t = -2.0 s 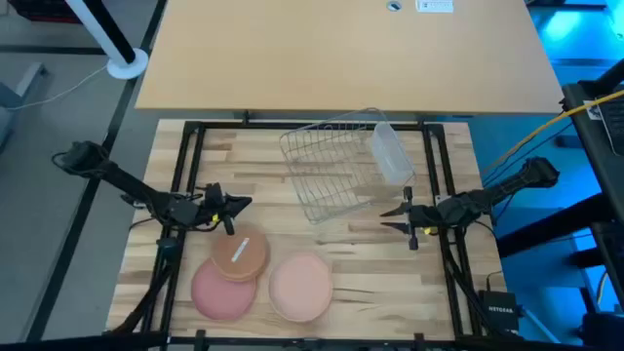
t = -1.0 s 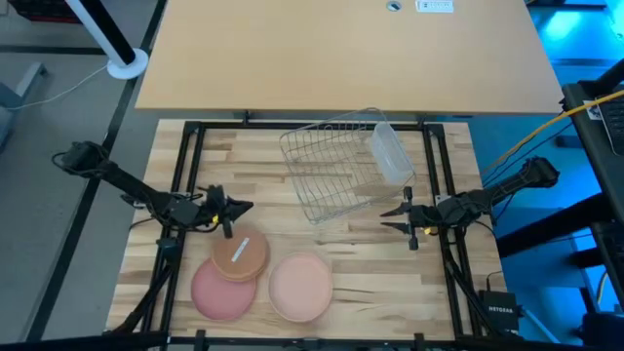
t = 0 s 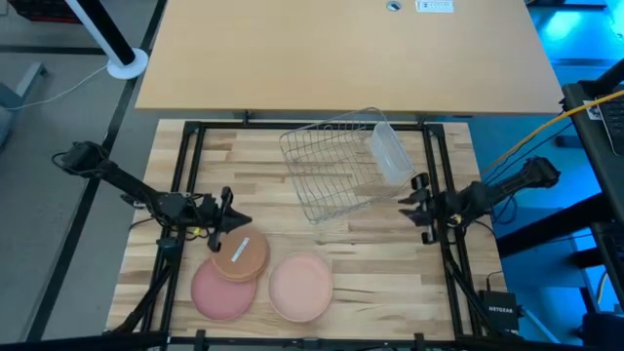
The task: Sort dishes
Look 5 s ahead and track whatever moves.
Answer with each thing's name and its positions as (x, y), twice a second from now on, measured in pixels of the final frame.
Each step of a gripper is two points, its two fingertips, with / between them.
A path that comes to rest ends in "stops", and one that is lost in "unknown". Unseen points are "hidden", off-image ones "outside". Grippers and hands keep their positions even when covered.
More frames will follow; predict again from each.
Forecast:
robot's left gripper: (252, 221)/(252, 221) (251, 221)/(251, 221) (244, 214)/(244, 214) (238, 209)/(238, 209) (242, 213)/(242, 213) (243, 213)/(243, 213) (248, 218)/(248, 218) (245, 232)/(245, 232) (243, 239)/(243, 239) (234, 256)/(234, 256) (234, 256)/(234, 256)
robot's right gripper: (400, 209)/(398, 201) (386, 196)/(386, 188) (329, 233)/(328, 225) (279, 275)/(278, 267) (265, 282)/(264, 273) (256, 299)/(256, 291) (266, 288)/(266, 280) (274, 274)/(273, 267) (277, 265)/(276, 258) (256, 271)/(254, 264) (257, 267)/(256, 260)

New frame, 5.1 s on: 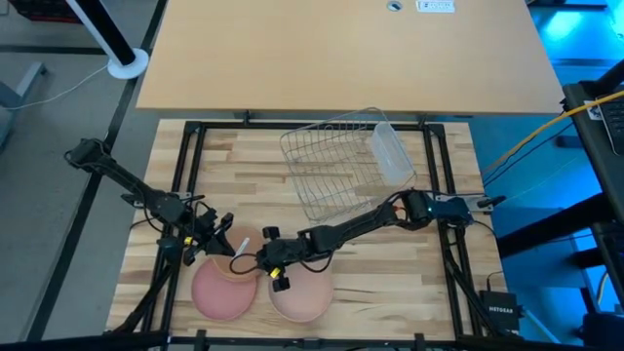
orange plate with white label: (240, 253) (240, 253) (242, 257) (244, 268) (244, 274) stops
light pink plate: (300, 287) (301, 287) (302, 289) (302, 291) (302, 296) (301, 300) (300, 300) (300, 300) (300, 300) (304, 299) (320, 292)
robot's right gripper: (257, 267)/(256, 260) (261, 268)/(260, 261) (268, 267)/(267, 261) (273, 267)/(272, 260) (278, 260)/(277, 254) (269, 285)/(268, 277) (283, 322)/(282, 314) (302, 342)/(300, 335) (306, 345)/(304, 336) (324, 329)/(320, 314) (329, 326)/(325, 312)

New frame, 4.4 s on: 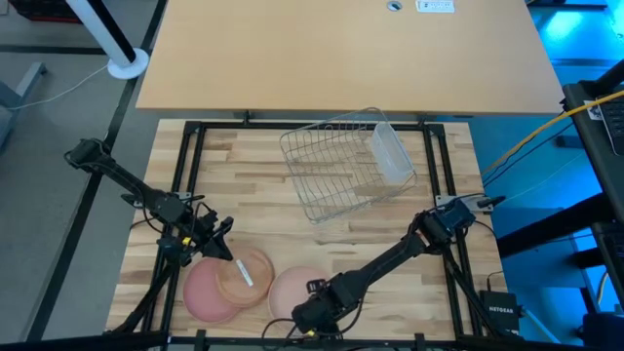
light pink plate: (300, 300) (317, 293) (333, 286) (346, 281) stops
robot's left gripper: (232, 261)/(232, 261) (232, 260)/(232, 260) (232, 260)/(232, 260) (232, 260)/(232, 260) (232, 260)/(232, 260) (232, 259)/(232, 259) (232, 259)/(232, 259) (230, 262)/(230, 262) (226, 268)/(226, 268) (205, 238)/(205, 238) (195, 268)/(195, 268)
robot's right gripper: (321, 331)/(318, 316) (330, 330)/(325, 316) (333, 320)/(331, 311) (351, 316)/(351, 309) (352, 323)/(352, 312) (349, 323)/(352, 310) (319, 323)/(321, 309) (250, 323)/(250, 307) (251, 302)/(252, 288) stops

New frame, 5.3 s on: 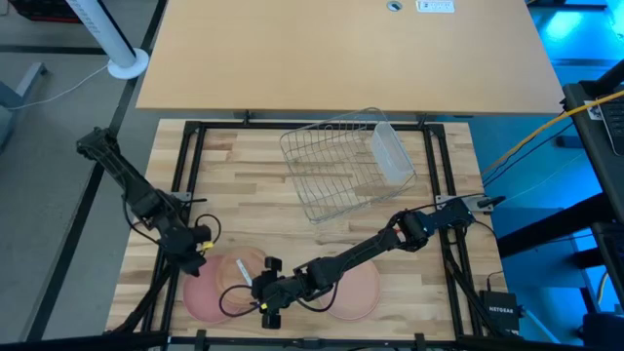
orange plate with white label: (244, 275) (244, 275) (245, 275) (249, 273) (256, 272) (260, 269) (261, 267) (260, 265) (260, 264) (257, 262) (253, 257)
robot's left gripper: (197, 274)/(198, 276) (202, 275)/(210, 278) (211, 274)/(219, 276) (217, 278)/(224, 280) (225, 273)/(231, 274) (227, 274)/(233, 275) (225, 273)/(231, 275) (227, 273)/(233, 274) (231, 267)/(237, 269) (239, 270)/(243, 272) (243, 270)/(244, 271)
robot's right gripper: (251, 303)/(252, 289) (251, 303)/(252, 289) (251, 304)/(253, 290) (261, 300)/(262, 286) (262, 297)/(264, 283) (269, 290)/(273, 277) (275, 283)/(278, 270) (285, 267)/(291, 255) (283, 268)/(288, 256) (278, 271)/(284, 259) (280, 273)/(285, 260)

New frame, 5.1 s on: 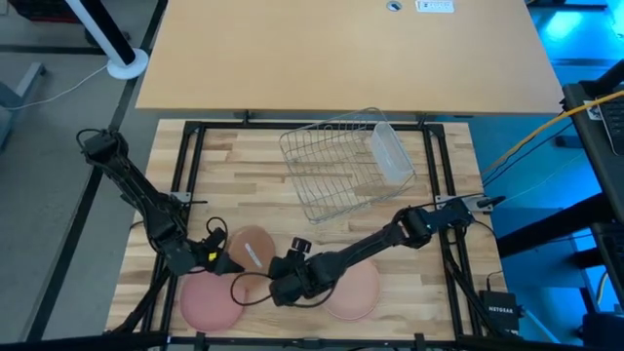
orange plate with white label: (252, 256) (257, 249) (258, 221) (263, 190) (270, 169) (285, 168) (288, 173) (288, 178) (289, 181) (288, 184) (287, 187)
wire dish rack with cutlery holder: (346, 166) (346, 166) (346, 166) (346, 166) (346, 166) (346, 166) (346, 166) (344, 166) (340, 167) (336, 169) (333, 171)
robot's left gripper: (243, 270)/(244, 271) (248, 263)/(248, 264) (250, 238)/(250, 238) (261, 200)/(261, 200) (277, 184)/(277, 184) (291, 179)/(292, 179) (296, 187)/(297, 186) (300, 188)/(302, 188) (300, 187)/(301, 186) (295, 192)/(297, 191) (295, 202)/(301, 199)
robot's right gripper: (280, 272)/(285, 259) (287, 257)/(293, 244) (302, 232)/(309, 218) (317, 210)/(322, 196) (329, 154)/(334, 141) (387, 94)/(401, 80) (396, 89)/(408, 75) (401, 83)/(412, 70) (393, 89)/(403, 76) (374, 106)/(381, 93) (372, 109)/(378, 96)

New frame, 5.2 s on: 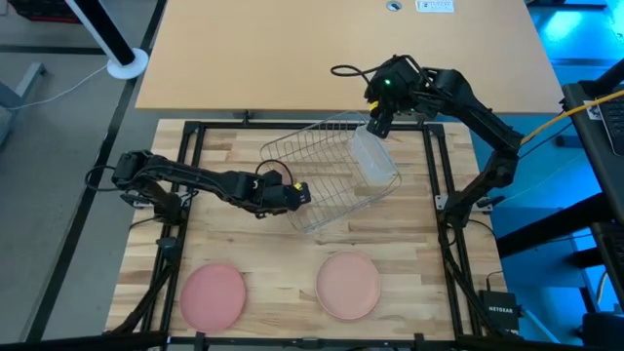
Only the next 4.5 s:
dark pink plate: (213, 296) (213, 296) (213, 296) (213, 296) (213, 296) (213, 296) (212, 295) (215, 294) (229, 288) (251, 277)
robot's left gripper: (294, 203)/(301, 200) (278, 199)/(285, 197) (246, 233)/(253, 236) (218, 252)/(224, 258) (211, 257)/(215, 265) (206, 255)/(208, 263) (203, 255)/(205, 263) (205, 260)/(205, 262) (220, 258)/(220, 258) (240, 246)/(240, 246)
robot's right gripper: (372, 109)/(379, 96) (376, 112)/(381, 98) (380, 112)/(386, 99) (373, 125)/(378, 113) (367, 135)/(371, 124) (355, 156)/(359, 144) (341, 176)/(346, 164) (324, 210)/(329, 197) (316, 230)/(321, 216) (318, 238)/(325, 224)

